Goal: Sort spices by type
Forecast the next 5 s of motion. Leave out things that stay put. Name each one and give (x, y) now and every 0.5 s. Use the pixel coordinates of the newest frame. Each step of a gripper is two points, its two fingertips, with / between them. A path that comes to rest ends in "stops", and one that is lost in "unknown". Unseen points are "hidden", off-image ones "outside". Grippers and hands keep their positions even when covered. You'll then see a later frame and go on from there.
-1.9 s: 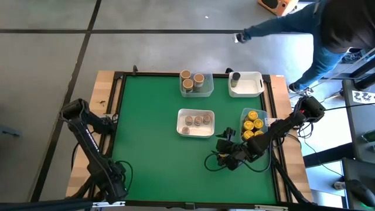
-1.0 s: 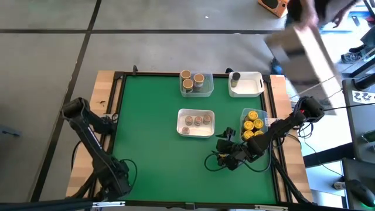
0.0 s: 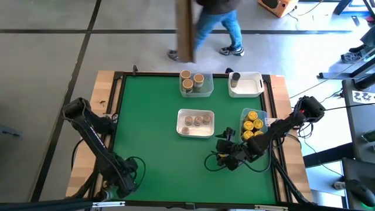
yellow-lidded spice jar: (111, 192) hidden hidden hidden hidden hidden hidden hidden hidden (125, 188) hidden
robot's left gripper: (116, 179)/(116, 180) (100, 183)/(100, 183) (97, 183)/(97, 183) (97, 183)/(97, 183) (97, 179)/(99, 185) (111, 176)/(115, 183) (120, 170)/(123, 177) (120, 167)/(123, 175) (121, 174)/(123, 186) (122, 177)/(121, 190) (123, 177)/(122, 186)

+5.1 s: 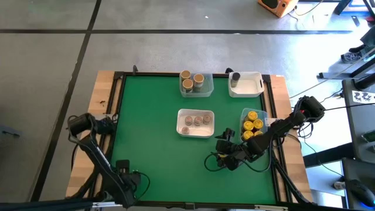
yellow-lidded spice jar: hidden hidden (169, 162) (190, 156) (192, 157) (186, 158) (183, 158) (183, 158) (183, 158) (189, 154) (208, 140)
robot's left gripper: (124, 177)/(123, 185) (141, 166)/(142, 175) (167, 158)/(169, 166) (190, 151)/(191, 159) (195, 153)/(196, 162) (190, 153)/(191, 165) (180, 153)/(181, 165) (177, 150)/(179, 162) stops
robot's right gripper: (211, 152)/(215, 138) (210, 152)/(214, 138) (209, 152)/(213, 138) (206, 150)/(211, 137) (205, 151)/(210, 137) (200, 161)/(202, 146) (190, 164)/(191, 148) (182, 164)/(182, 149) (180, 166)/(180, 152) (182, 162)/(182, 153) (206, 146)/(208, 137)

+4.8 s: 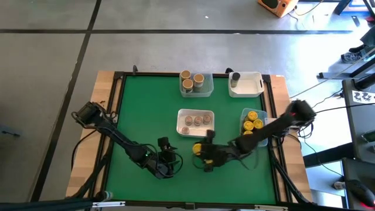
yellow-lidded spice jar: (197, 149) (224, 127) (239, 113) (239, 113) hidden hidden hidden hidden hidden (263, 106) hidden
robot's right gripper: (192, 155)/(193, 145) (226, 127)/(231, 119) (236, 112)/(242, 106) (236, 112)/(242, 106) (239, 113)/(245, 107) (241, 114)/(247, 108) (249, 110)/(255, 104) (250, 113)/(256, 106) (257, 113)/(263, 107) (254, 107)/(261, 101) (245, 110)/(251, 104)

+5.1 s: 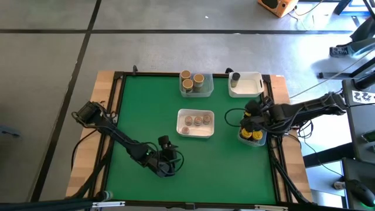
robot's left gripper: (178, 148)/(180, 159) (178, 147)/(181, 159) (178, 147)/(181, 159) (177, 151)/(177, 163) (174, 160)/(171, 173) (140, 176)/(142, 187) (108, 192)/(113, 202) (102, 196)/(108, 205) (100, 192)/(104, 202) (98, 192)/(100, 203) (100, 190)/(101, 201)
robot's right gripper: (245, 110)/(252, 105) (246, 115)/(253, 109) (244, 116)/(252, 109) (233, 119)/(240, 111) (215, 139)/(218, 129) (209, 146)/(212, 135) (206, 142)/(209, 131) stops

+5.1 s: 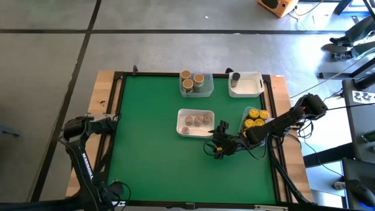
dark-lidded spice jar: hidden hidden hidden hidden hidden hidden (175, 159) (175, 159) (174, 158) (177, 156) (188, 146)
robot's left gripper: (100, 190)/(102, 201) (110, 184)/(112, 193) (144, 164)/(145, 172) (165, 155)/(166, 163) (166, 154)/(167, 165) (165, 155)/(166, 166) (154, 160)/(155, 169) (159, 160)/(160, 165) (166, 159)/(167, 164) stops
robot's right gripper: (206, 143)/(208, 132) (206, 143)/(208, 132) (202, 148)/(204, 137) (197, 156)/(197, 145) (197, 157)/(197, 145) (195, 157)/(195, 145) (188, 158)/(187, 146) (173, 167)/(173, 150) (171, 164)/(172, 149) (172, 158)/(172, 150) (182, 158)/(182, 149)

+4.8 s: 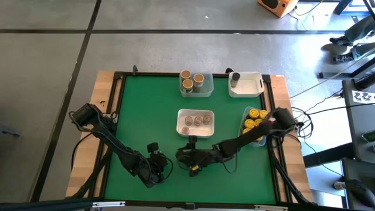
dark-lidded spice jar: (180, 155) (197, 135) (219, 100) (231, 88) (235, 86) stops
robot's left gripper: (167, 159)/(168, 164) (168, 158)/(169, 163) (169, 155)/(170, 160) (169, 154)/(170, 159) (169, 154)/(170, 159) (169, 153)/(171, 158) (171, 150)/(173, 154) (170, 147)/(172, 151) (163, 136)/(163, 136) (159, 138)/(159, 138) (154, 118)/(154, 118)
robot's right gripper: (177, 159)/(177, 150) (191, 143)/(192, 134) (213, 95)/(219, 89) (222, 90)/(228, 85) (235, 79)/(242, 75) (236, 79)/(243, 78) (232, 84)/(241, 82) (221, 92)/(230, 85) (224, 108)/(224, 107) (234, 119)/(234, 119) (237, 120)/(237, 119)

